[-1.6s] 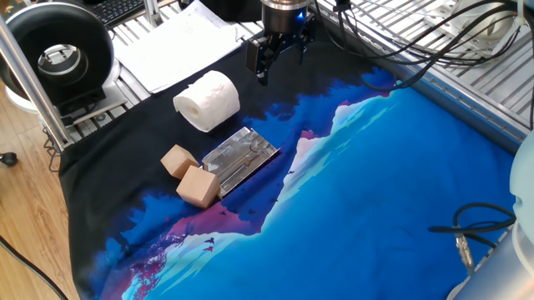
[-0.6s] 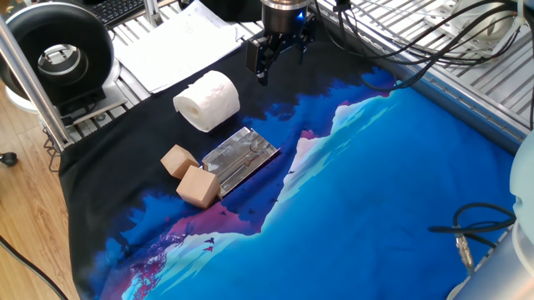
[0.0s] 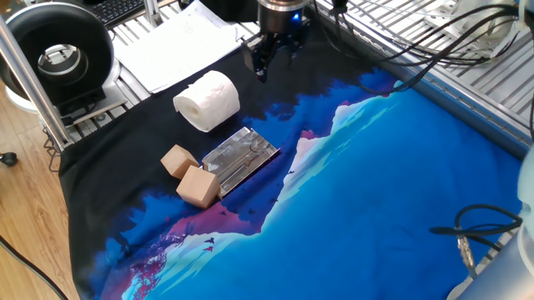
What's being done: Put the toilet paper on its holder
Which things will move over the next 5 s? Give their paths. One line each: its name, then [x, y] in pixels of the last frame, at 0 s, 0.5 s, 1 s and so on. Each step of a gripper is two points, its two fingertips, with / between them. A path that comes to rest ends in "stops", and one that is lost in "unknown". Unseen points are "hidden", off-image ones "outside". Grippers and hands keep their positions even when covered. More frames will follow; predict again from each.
gripper: [273, 76]/[274, 76] [268, 73]/[269, 73] [266, 82]/[273, 64] [266, 80]/[254, 49] [257, 68]/[233, 42] [243, 67]/[218, 44] [238, 70]/[212, 44] [234, 76]/[211, 48] [233, 84]/[203, 61] [232, 89]/[202, 68] [226, 93]/[197, 72]

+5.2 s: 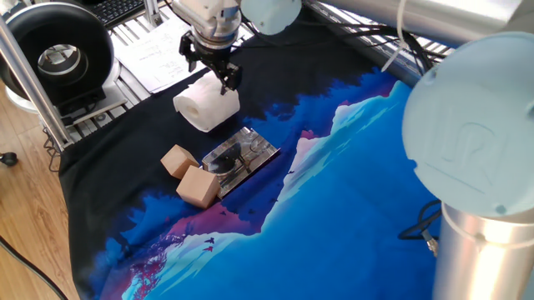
gripper: [223, 92]/[194, 71] [220, 95]/[191, 74] [227, 95]/[199, 74] [229, 91]/[201, 72] [233, 98]/[205, 78] [226, 95]/[197, 75] [222, 95]/[194, 75] [228, 97]/[201, 77] [232, 97]/[205, 77] [224, 100]/[195, 81] [222, 109]/[193, 90]

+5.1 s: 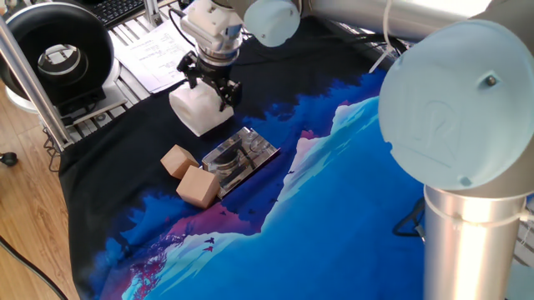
white toilet paper roll: [201, 107] [211, 106] [219, 95] [227, 94] [230, 94] [229, 93] [225, 92] [222, 91] [218, 90] [214, 88] [226, 87]
gripper: [220, 112]/[197, 96] [227, 110]/[209, 98] [235, 99]/[217, 87] [249, 96]/[221, 79] [249, 94]/[222, 76] [245, 92]/[219, 72] [239, 91]/[214, 70] [234, 88]/[210, 66] [231, 93]/[208, 70] [228, 101]/[212, 85] [235, 96]/[220, 82]

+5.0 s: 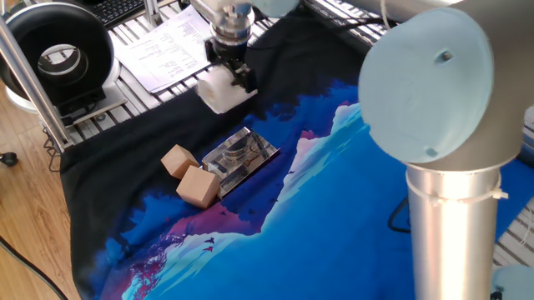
white toilet paper roll: [226, 87] [230, 81] [239, 84] [249, 100] [257, 111] [262, 110] [268, 106] [268, 108] [266, 112] stops
gripper: [235, 96]/[220, 82] [237, 84]/[222, 71] [248, 86]/[233, 74] [259, 101]/[245, 89] [263, 118]/[249, 105] [270, 116]/[255, 103] [277, 109]/[260, 97] [280, 110]/[263, 98] [277, 117]/[262, 106] stops

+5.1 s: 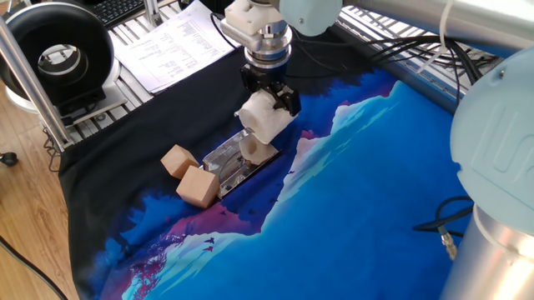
white toilet paper roll: [267, 114] [278, 127] [283, 130] [287, 133] [287, 132] [285, 129] [283, 128] [279, 128] [276, 128] [269, 130] [258, 136]
gripper: [278, 117]/[260, 105] [286, 128]/[268, 117] [293, 135]/[276, 123] [297, 138]/[281, 125] [296, 137]/[280, 125] [293, 133]/[280, 121] [291, 132]/[277, 120] [287, 132]/[272, 120] [285, 131]/[270, 120] [277, 133]/[262, 122] [269, 138]/[253, 126]

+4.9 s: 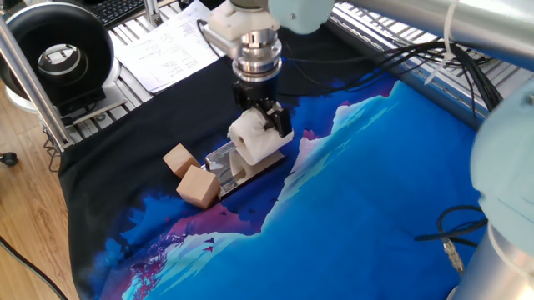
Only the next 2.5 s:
white toilet paper roll: [260, 135] [248, 139] [241, 143] [233, 148] [226, 152] [229, 150]
gripper: [270, 138]/[254, 126] [259, 142]/[243, 130] [246, 148]/[230, 134] [240, 159]/[216, 135] [238, 156]/[213, 132] [248, 138]/[222, 115]

